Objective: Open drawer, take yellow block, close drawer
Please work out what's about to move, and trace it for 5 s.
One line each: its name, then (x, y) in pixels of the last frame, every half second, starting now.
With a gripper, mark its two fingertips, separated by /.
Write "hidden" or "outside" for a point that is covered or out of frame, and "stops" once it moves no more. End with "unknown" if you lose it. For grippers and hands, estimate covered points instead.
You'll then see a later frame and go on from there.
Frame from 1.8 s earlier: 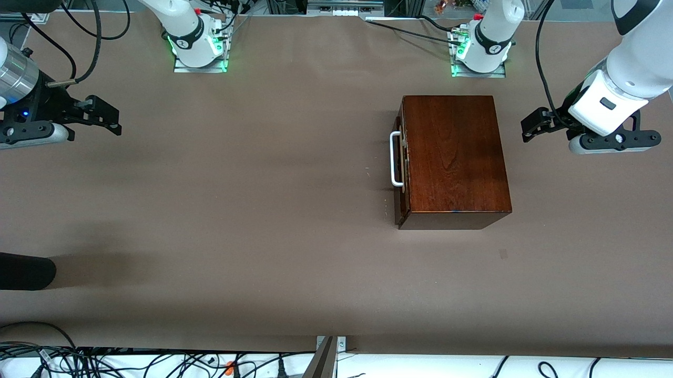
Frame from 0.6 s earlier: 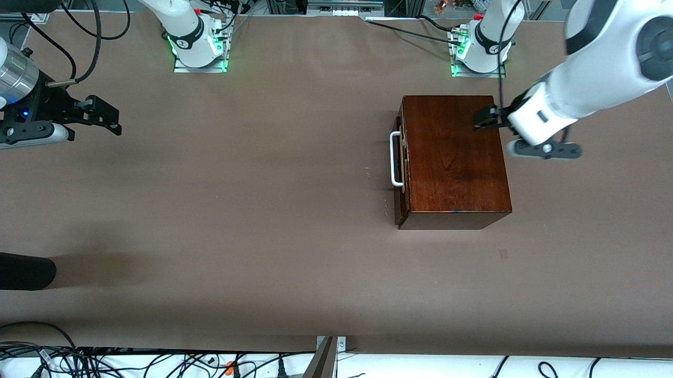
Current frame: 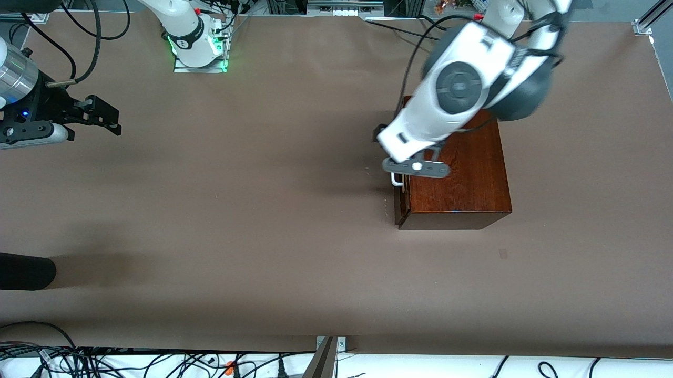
wooden drawer with white handle: (442, 162) (442, 162) (442, 162) (442, 162) (442, 162) (438, 162) (431, 162) (424, 162) (411, 162) (400, 162) (395, 162)
yellow block: hidden hidden hidden hidden hidden hidden hidden (401, 145) (388, 145) (377, 145) (371, 145)
robot's left gripper: (385, 143)/(420, 147) (355, 152)/(387, 154) (364, 161)/(394, 160) (366, 161)/(395, 159) (364, 162)/(393, 161) (361, 163)/(390, 162) (353, 163)/(382, 162) (346, 164)/(375, 163) (334, 163)/(363, 162) (318, 161)/(347, 162) (315, 162)/(344, 162)

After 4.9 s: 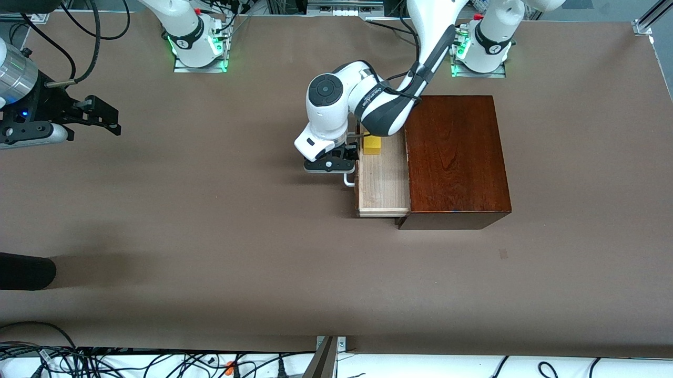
robot's left gripper: (317, 162)/(346, 162) (307, 160)/(337, 161) (318, 141)/(350, 143) (350, 143)/(384, 147) (443, 158)/(483, 162) (518, 161)/(560, 162) (528, 154)/(569, 155) stops
robot's right gripper: (75, 137)/(117, 132) (75, 137)/(117, 132) (75, 137)/(117, 132) (76, 137)/(119, 132) (91, 136)/(132, 129) (175, 135)/(212, 118) (280, 127)/(309, 103) (333, 145)/(349, 118) (361, 157)/(368, 131) (368, 161)/(370, 136) (367, 163)/(368, 137)

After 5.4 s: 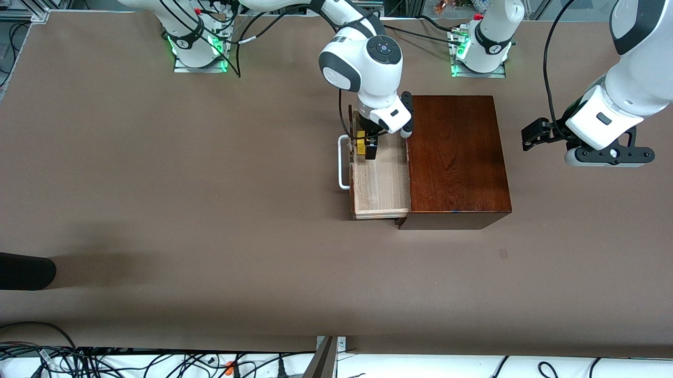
yellow block: (365, 145) (365, 145) (365, 145) (365, 145) (365, 145) (365, 145) (348, 150) (331, 155) (298, 168) (222, 199) (180, 207)
robot's left gripper: (526, 146)/(567, 147) (526, 145)/(567, 146) (525, 145)/(565, 146) (517, 142)/(558, 145) (492, 135)/(533, 141) (508, 137)/(550, 142) (517, 139)/(559, 143) (507, 131)/(547, 139) (445, 127)/(472, 152) (361, 128)/(375, 160) (325, 128)/(324, 159)
robot's right gripper: (368, 158)/(369, 133) (365, 160)/(366, 135) (364, 162)/(365, 136) (364, 158)/(366, 132) (364, 159)/(365, 133) (365, 161)/(366, 139) (365, 159)/(366, 143) (353, 156)/(356, 139) (290, 172)/(299, 154) (207, 203)/(223, 186) (164, 210)/(182, 198)

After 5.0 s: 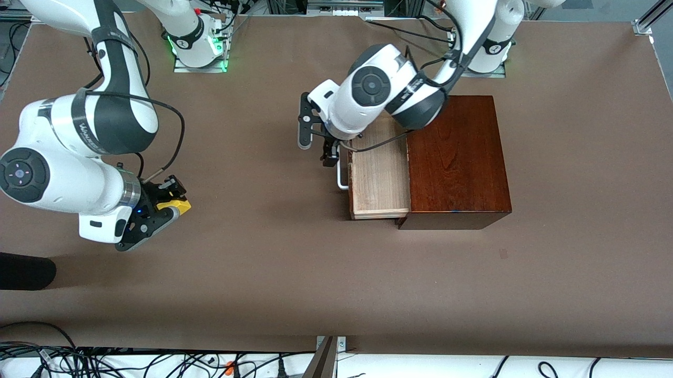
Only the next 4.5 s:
wooden drawer with white handle: (390, 162) (392, 162) (393, 162) (405, 162) (429, 162) (439, 162) stops
yellow block: (180, 207) (182, 200) (185, 192) stops
robot's left gripper: (325, 128)/(325, 159) (320, 139)/(317, 167) (334, 142)/(330, 170) (351, 142)/(348, 170) (376, 150)/(376, 179) (384, 151)/(384, 180) (400, 159)/(401, 189) (409, 143)/(414, 176) (487, 143)/(510, 176) (529, 144)/(570, 158)
robot's right gripper: (164, 210)/(182, 198) (164, 193)/(181, 185) (171, 184)/(187, 181) (178, 189)/(194, 186) (166, 192)/(189, 189) (137, 183)/(168, 177) (109, 164)/(145, 159) (89, 159)/(128, 154) (72, 156)/(113, 151) (67, 149)/(109, 144)

